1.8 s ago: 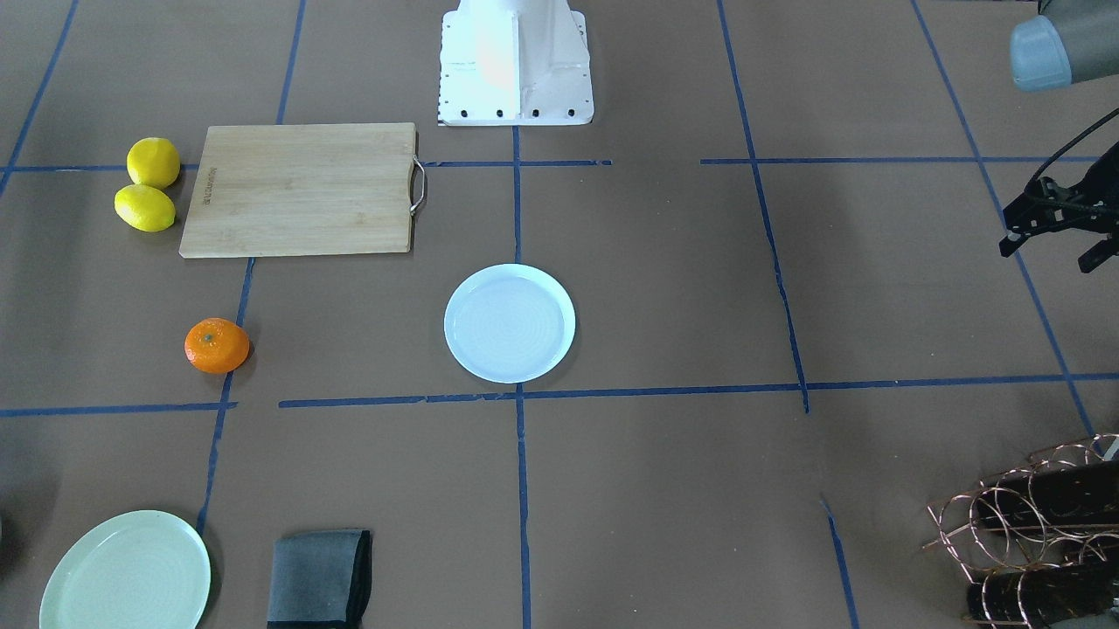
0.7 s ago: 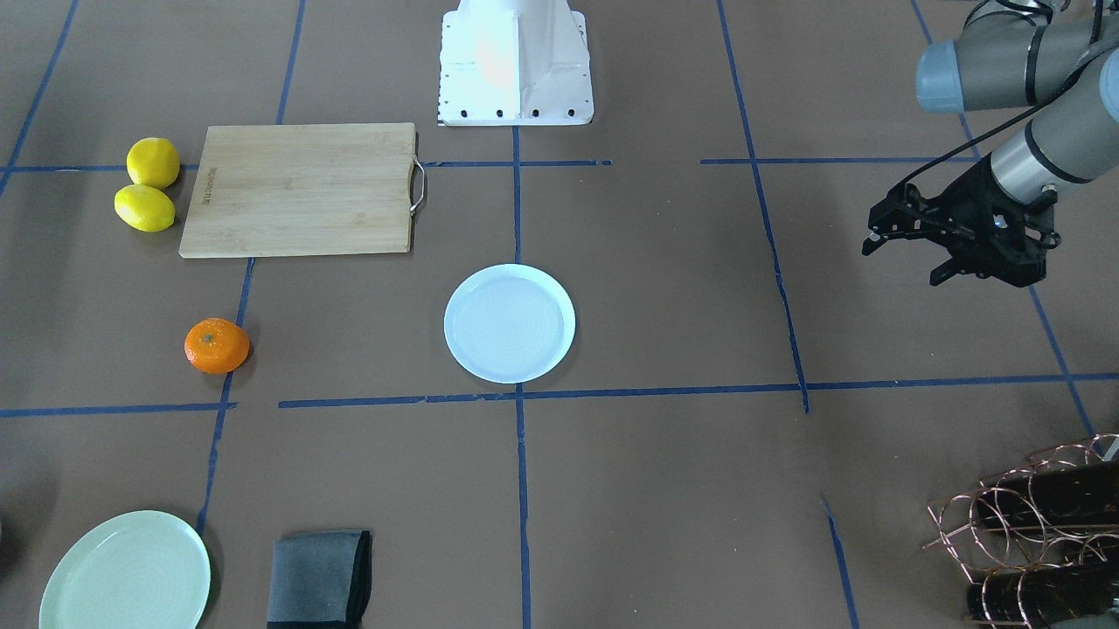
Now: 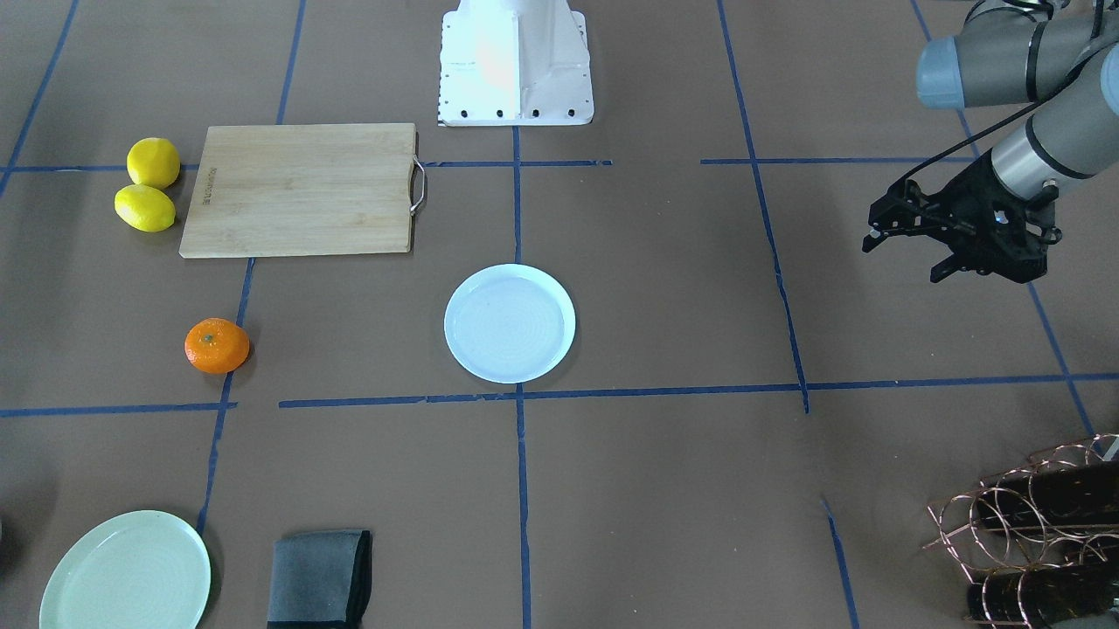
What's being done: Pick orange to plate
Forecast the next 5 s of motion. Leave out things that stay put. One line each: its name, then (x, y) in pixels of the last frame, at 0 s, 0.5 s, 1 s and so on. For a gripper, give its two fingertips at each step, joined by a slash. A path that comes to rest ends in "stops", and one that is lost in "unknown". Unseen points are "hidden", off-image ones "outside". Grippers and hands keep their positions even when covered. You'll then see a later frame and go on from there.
orange: (217, 346) (217, 346) (217, 346) (217, 346) (217, 346) (217, 346) (217, 346) (218, 346) (252, 346) (348, 346) (429, 344)
robot's left gripper: (931, 276)/(869, 247) (994, 263)/(930, 242) (1092, 245)/(1025, 232) outside/(1090, 197) outside outside stops
robot's right gripper: outside outside outside outside (116, 302)/(40, 315) (209, 328)/(138, 339) (239, 337)/(173, 349) (249, 339)/(183, 350) (267, 341)/(211, 351) (348, 347)/(294, 355) (500, 340)/(448, 341)

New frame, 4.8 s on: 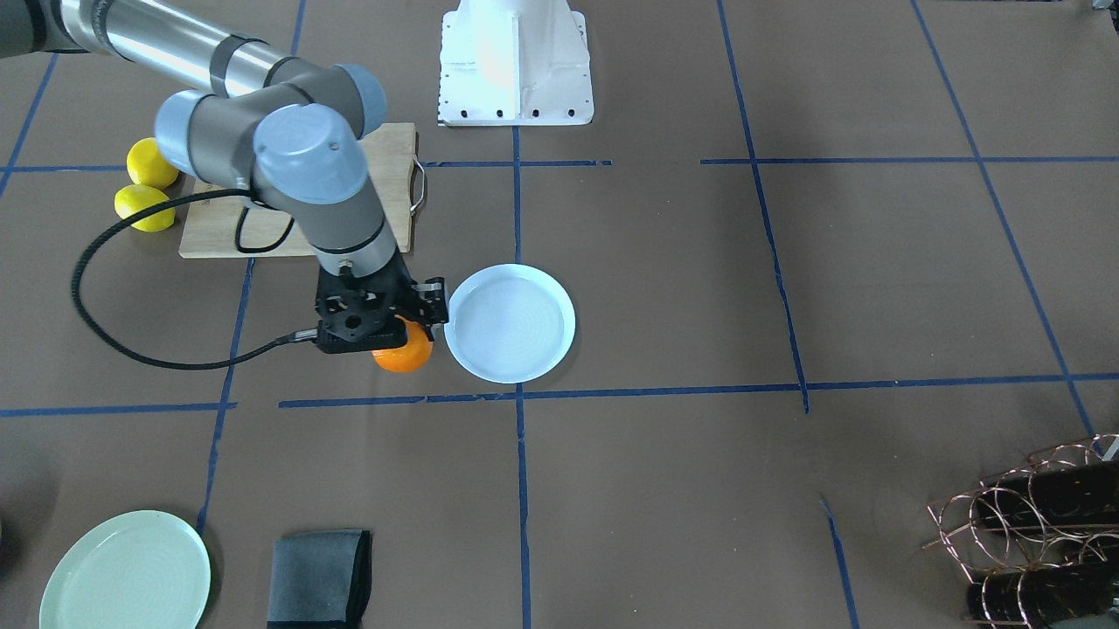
orange: (402, 346) (463, 341) (519, 337) stops
robot's left gripper: outside outside outside outside outside outside outside/(1117, 156) stops
robot's right gripper: (432, 339)/(378, 344) (552, 339)/(501, 337) (547, 337)/(499, 333) (546, 332)/(495, 329) (524, 309)/(453, 309) (325, 324)/(240, 340) (31, 358)/outside outside outside outside outside

